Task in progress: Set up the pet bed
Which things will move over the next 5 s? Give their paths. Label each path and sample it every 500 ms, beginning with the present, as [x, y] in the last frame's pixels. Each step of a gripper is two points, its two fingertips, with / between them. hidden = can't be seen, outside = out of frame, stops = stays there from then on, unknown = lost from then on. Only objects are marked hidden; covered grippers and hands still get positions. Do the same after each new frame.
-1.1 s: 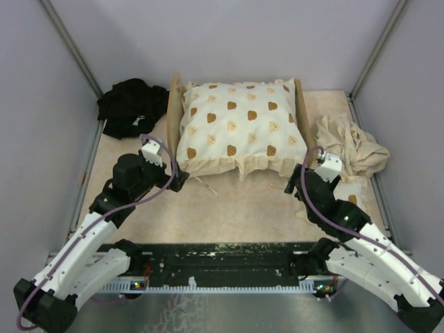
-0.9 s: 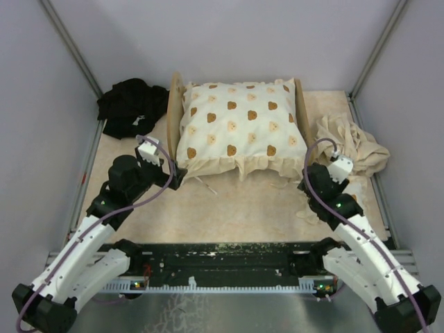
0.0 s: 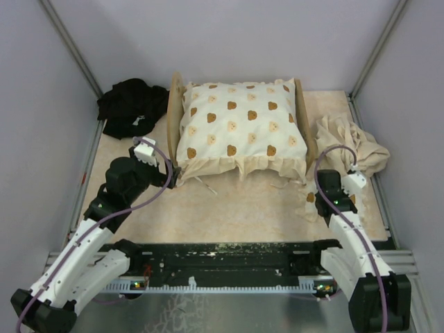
small ruffled bear-print pillow: [332, 198] [330, 197] [331, 197] [333, 190] [339, 157] [315, 127] [238, 111] [195, 110] [197, 112] stops
robot's left gripper: [158, 160]/[180, 167] [158, 161]/[179, 169] [158, 162]/[180, 170] [159, 162]/[180, 171] [161, 163]/[180, 171] [167, 156]/[184, 162] [160, 128]/[178, 131] [149, 128]/[168, 131] [159, 132]/[176, 134] [188, 110]/[198, 111] [188, 101]/[196, 101]
robot's right gripper: [328, 196]/[330, 198] [342, 182]/[345, 185] [340, 187]/[347, 198] [342, 196]/[343, 196] [366, 165]/[367, 165] [319, 116]/[320, 116] [231, 90]/[231, 90] [199, 102]/[199, 102] [200, 101]/[213, 98] [239, 120]/[254, 117] [253, 143]/[267, 139]

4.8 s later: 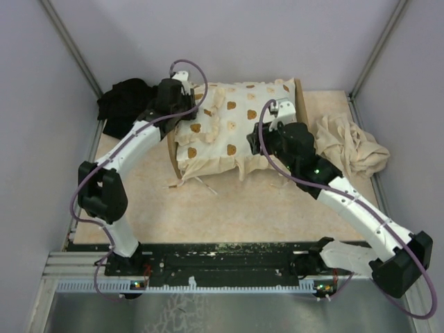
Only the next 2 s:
robot's left gripper: [190, 108]/[195, 109] [189, 95]/[205, 95] [171, 117]/[192, 121] [169, 155]/[186, 163] [171, 157]/[188, 163]
robot's right gripper: [248, 136]/[262, 132] [254, 157]/[276, 152] [272, 162]/[295, 161] [279, 167]/[302, 167] [278, 169]/[301, 169]

